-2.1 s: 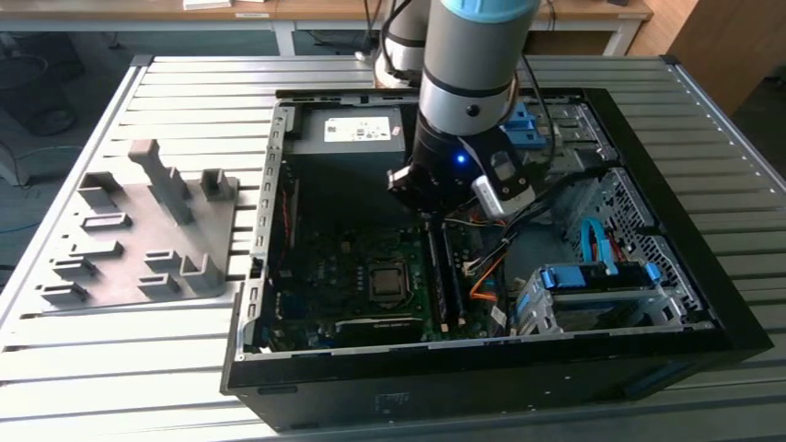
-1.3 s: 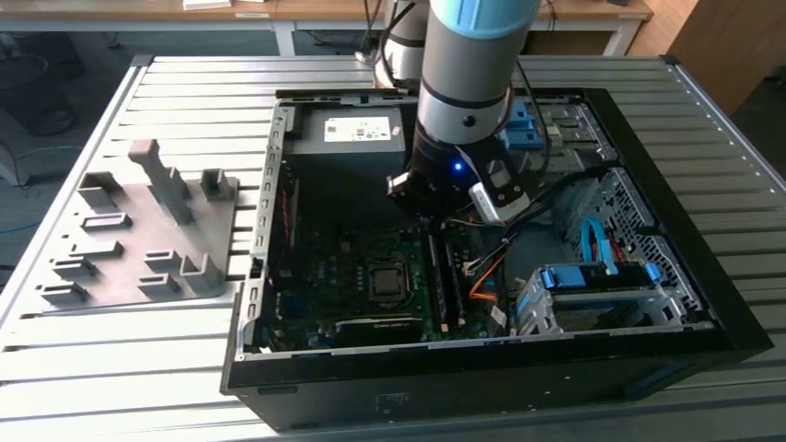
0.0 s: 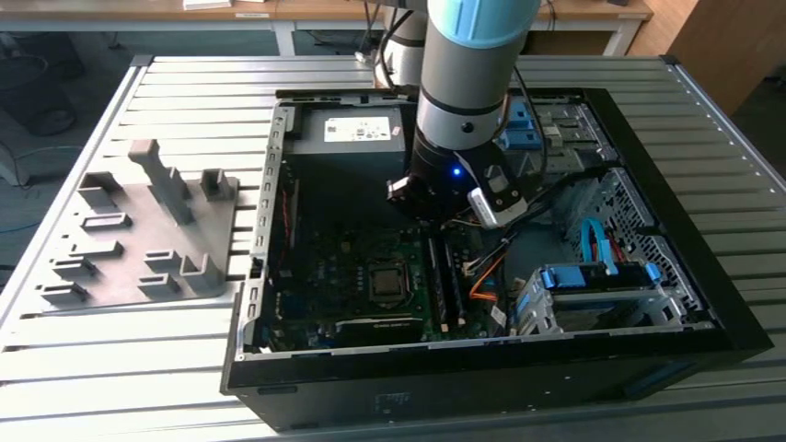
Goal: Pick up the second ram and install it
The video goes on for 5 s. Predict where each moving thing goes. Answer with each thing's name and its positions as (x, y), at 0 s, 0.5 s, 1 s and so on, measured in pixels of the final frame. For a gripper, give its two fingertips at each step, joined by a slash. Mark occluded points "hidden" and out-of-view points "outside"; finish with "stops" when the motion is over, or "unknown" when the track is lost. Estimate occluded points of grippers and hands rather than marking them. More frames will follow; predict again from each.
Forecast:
gripper: (433, 235)/(433, 235) (434, 229)/(434, 229) (435, 228)/(435, 228) (438, 248)/(438, 248) (440, 262)/(440, 262) (442, 279)/(442, 279) (444, 290)/(443, 290) (444, 295)/(444, 295) (443, 299)/(443, 299) (443, 300)/(443, 300) (445, 293)/(445, 293)

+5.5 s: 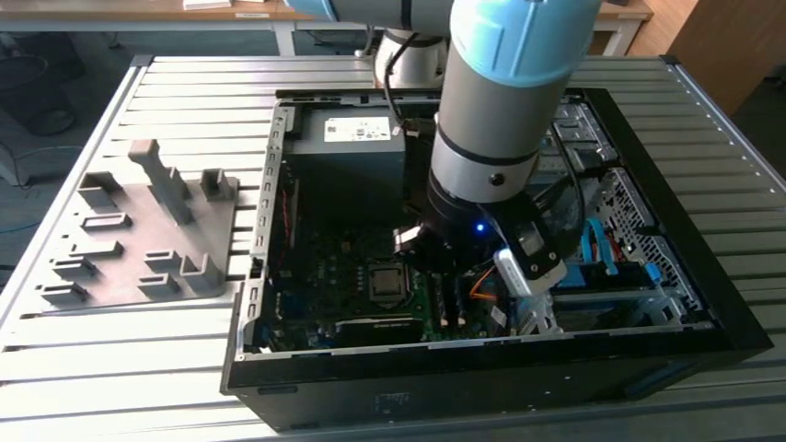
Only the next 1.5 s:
gripper: (446, 285)/(446, 285) (444, 272)/(443, 272) (443, 263)/(443, 263) (445, 254)/(445, 254)

